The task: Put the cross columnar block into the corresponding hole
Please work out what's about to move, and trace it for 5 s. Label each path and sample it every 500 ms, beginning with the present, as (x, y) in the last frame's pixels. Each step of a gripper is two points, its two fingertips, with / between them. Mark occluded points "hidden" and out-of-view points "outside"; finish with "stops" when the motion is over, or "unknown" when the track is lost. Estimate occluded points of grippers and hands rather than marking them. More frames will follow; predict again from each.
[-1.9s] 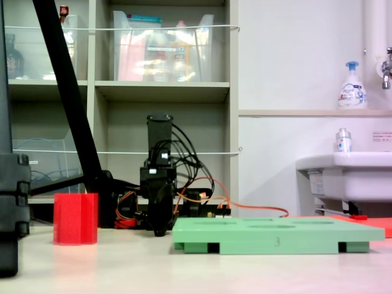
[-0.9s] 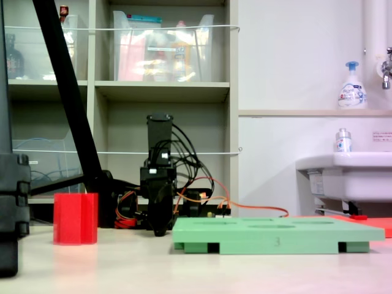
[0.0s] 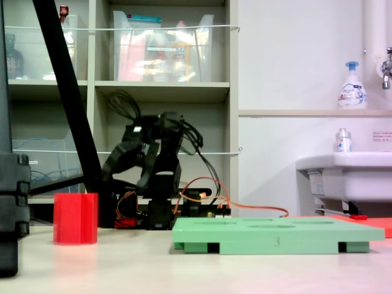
red cross-shaped block: (75, 219) (75, 219) (75, 219) (75, 219) (75, 219) (76, 218) (78, 215) (80, 210) (115, 202) (196, 187) (215, 189)
black robot gripper: (104, 180)/(139, 192) (86, 118)/(134, 138) (43, 143)/(107, 179) (36, 173)/(104, 204) (36, 200)/(102, 221) (44, 207)/(102, 219) (51, 203)/(105, 211) (58, 198)/(110, 204) (94, 190)/(143, 195) (173, 177)/(221, 183) (192, 179)/(240, 185)

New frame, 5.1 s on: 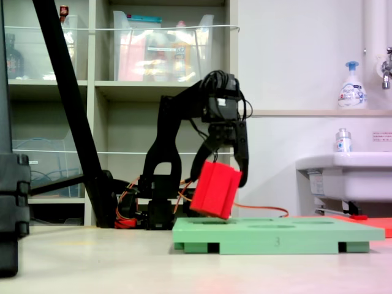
red cross-shaped block: (216, 190) (213, 194) (216, 198) (220, 203) (220, 207) (215, 214) (214, 217) stops
black robot gripper: (193, 181)/(241, 186) (191, 184)/(239, 190) (195, 189)/(243, 195) (198, 193)/(247, 199) (197, 195)/(246, 204) (185, 198)/(238, 211) (172, 167)/(233, 184) (158, 95)/(217, 116) (127, 126)/(177, 137) (129, 194)/(160, 196) (155, 234)/(159, 234)

